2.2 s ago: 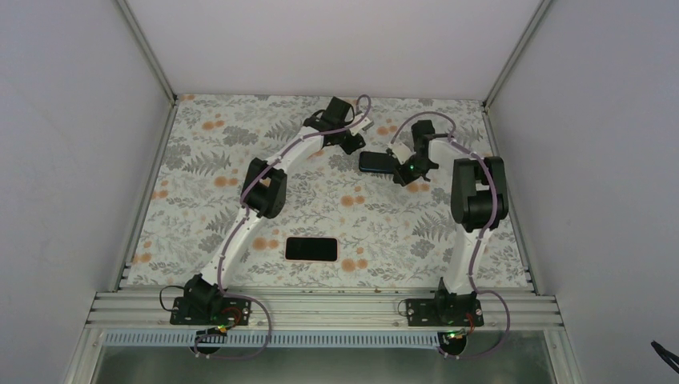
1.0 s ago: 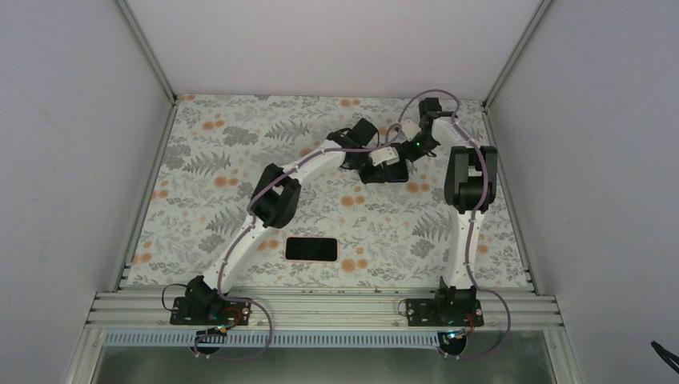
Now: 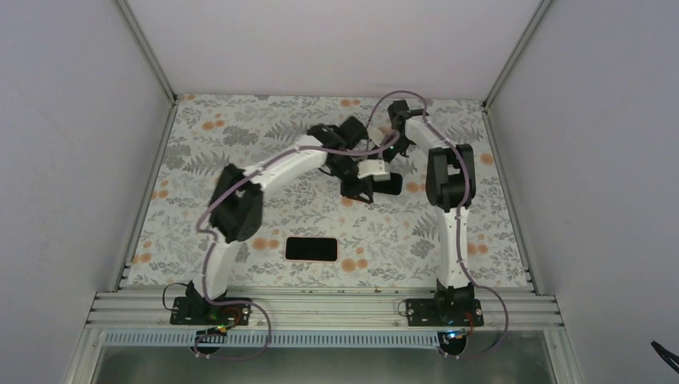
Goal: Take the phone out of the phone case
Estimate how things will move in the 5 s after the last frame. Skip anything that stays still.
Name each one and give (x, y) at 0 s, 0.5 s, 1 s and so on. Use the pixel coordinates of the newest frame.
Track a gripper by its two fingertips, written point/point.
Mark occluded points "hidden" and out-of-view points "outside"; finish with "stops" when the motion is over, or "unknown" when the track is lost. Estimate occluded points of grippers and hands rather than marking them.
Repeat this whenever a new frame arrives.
blue phone: (378, 182) (378, 182) (378, 182) (378, 182) (378, 182) (378, 181) (374, 173) (368, 166) (365, 164) (365, 166) (361, 174)
black phone case: (378, 182) (378, 182) (378, 182) (378, 182) (378, 182) (378, 181) (374, 173) (368, 166) (365, 164) (365, 166) (361, 174)
robot's left gripper: (371, 195)/(371, 202) (319, 136)/(328, 162) (310, 131)/(324, 154) (307, 132)/(322, 153) (307, 134)/(322, 155) (315, 134)/(328, 152) (328, 157)/(339, 165) (345, 158)/(355, 164) (349, 162)/(353, 164) (350, 161)/(352, 162) (351, 166)/(351, 167)
robot's right gripper: (369, 167)/(373, 162) (387, 172)/(398, 148) (382, 187)/(385, 160) (381, 194)/(383, 168) (382, 196)/(384, 170) (382, 193)/(385, 171) (376, 184)/(380, 161) (368, 177)/(373, 155) (366, 176)/(371, 154) (364, 176)/(370, 153) (380, 168)/(389, 141)

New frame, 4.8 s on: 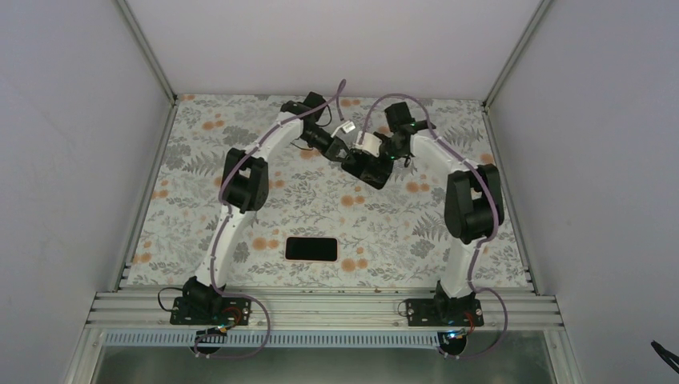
blue phone: (366, 169) (357, 179) (362, 175) (361, 175) (361, 175) (361, 175) (362, 172) (363, 177) (359, 187) (361, 164) (377, 129)
black phone case: (366, 169) (357, 179) (362, 175) (361, 175) (361, 175) (361, 175) (362, 172) (363, 177) (359, 187) (361, 164) (377, 129)
robot's left gripper: (353, 161)/(354, 162) (343, 172)/(343, 174) (349, 166)/(349, 169) (348, 167)/(348, 170) (348, 167)/(348, 170) (349, 167)/(349, 170) (352, 167)/(352, 170) (354, 168)/(353, 171) (351, 181)/(351, 183) (360, 142)/(361, 166) (357, 132)/(368, 162)
robot's right gripper: (363, 177)/(371, 150) (391, 174)/(400, 148) (389, 188)/(395, 167) (392, 181)/(399, 161) (391, 182)/(398, 163) (391, 182)/(397, 164) (389, 178)/(396, 161) (384, 182)/(390, 163) (368, 197)/(367, 189) (366, 176)/(366, 174) (389, 132)/(390, 132)

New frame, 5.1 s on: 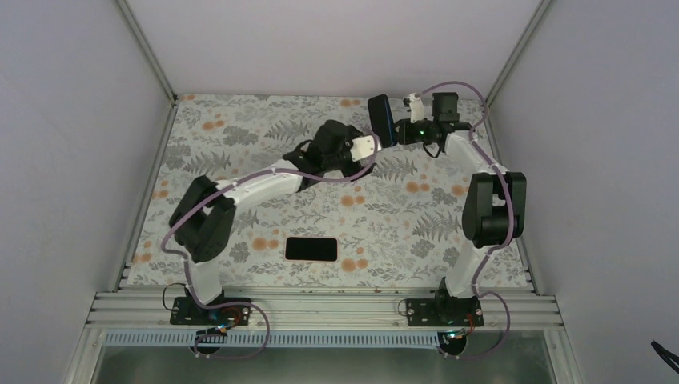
blue phone: (382, 121) (377, 118) (377, 117) (377, 110) (372, 104) (370, 105) (366, 114) (355, 129) (330, 151) (307, 176) (313, 188)
black phone case: (382, 121) (377, 118) (377, 117) (377, 110) (372, 104) (373, 106) (377, 116) (383, 131) (384, 153) (384, 196) (387, 200)
robot's left gripper: (362, 135)/(374, 163) (369, 125)/(389, 149) (364, 121)/(385, 143) (365, 124)/(378, 137) (364, 118)/(371, 125) (361, 115)/(363, 117) (357, 123)/(359, 125) (349, 138)/(350, 139) (324, 160)/(325, 162) (300, 183)/(301, 185) (307, 194)/(307, 196)
robot's right gripper: (388, 130)/(389, 129) (382, 127)/(384, 127) (381, 127)/(383, 127) (378, 124)/(380, 124) (371, 121)/(373, 120) (371, 120)/(372, 120) (376, 130)/(377, 129) (386, 143)/(388, 143) (391, 162)/(392, 162) (392, 209)/(394, 209) (395, 210)/(398, 209)

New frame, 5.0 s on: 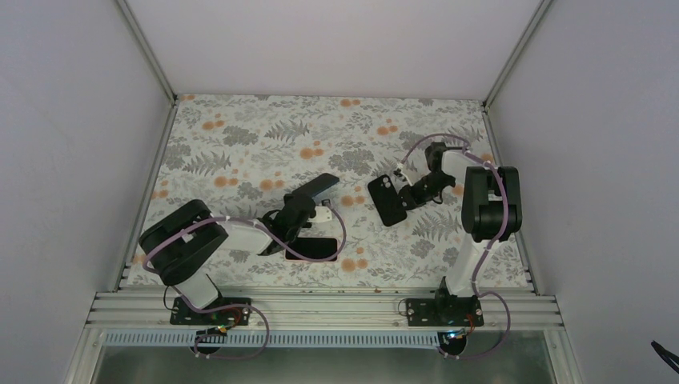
phone in pink case: (311, 249) (311, 249) (311, 249) (311, 249) (311, 249) (311, 249) (311, 249) (311, 249) (311, 249) (315, 231) (300, 203)
robot's left gripper: (307, 194)/(308, 197) (313, 204)/(312, 215) (324, 203)/(320, 235) (299, 175)/(303, 204) (258, 163)/(274, 189) (255, 163)/(273, 186) (254, 165)/(272, 187) (251, 164)/(271, 185) (252, 167)/(272, 188) (265, 185)/(279, 200) (274, 194)/(281, 203)
robot's right gripper: (395, 210)/(398, 209) (397, 211)/(403, 209) (400, 199)/(414, 188) (369, 228)/(374, 206) (337, 269)/(333, 237) (322, 260)/(320, 230) (317, 262)/(317, 232) (317, 263)/(317, 232) (317, 261)/(317, 235) (319, 242)/(321, 216) (300, 209)/(305, 182)

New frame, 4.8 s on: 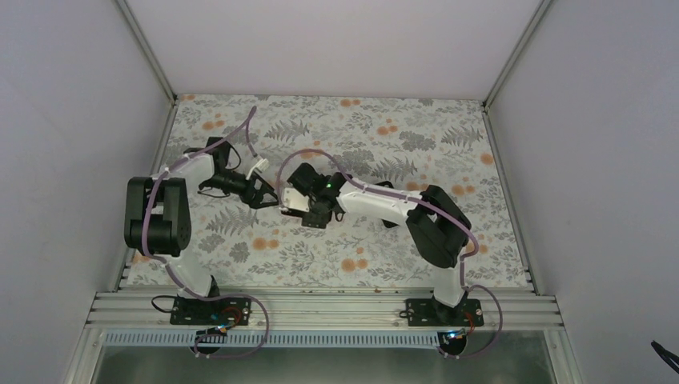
phone in pink case: (307, 209) (290, 195) (290, 194) (293, 193) (301, 190) (306, 188) stops
robot's left gripper: (273, 190)/(281, 201) (275, 192)/(280, 199) (278, 197)/(279, 198) (278, 195)/(278, 196) (282, 188)/(282, 190) stops
robot's right gripper: (311, 220)/(314, 194) (294, 203)/(300, 178) (296, 205)/(300, 179) (298, 205)/(305, 175) (330, 185)/(340, 157) (330, 189)/(338, 167) (337, 201)/(345, 180) (337, 194)/(345, 173) (335, 192)/(342, 173) (335, 192)/(342, 174) (337, 185)/(344, 169)

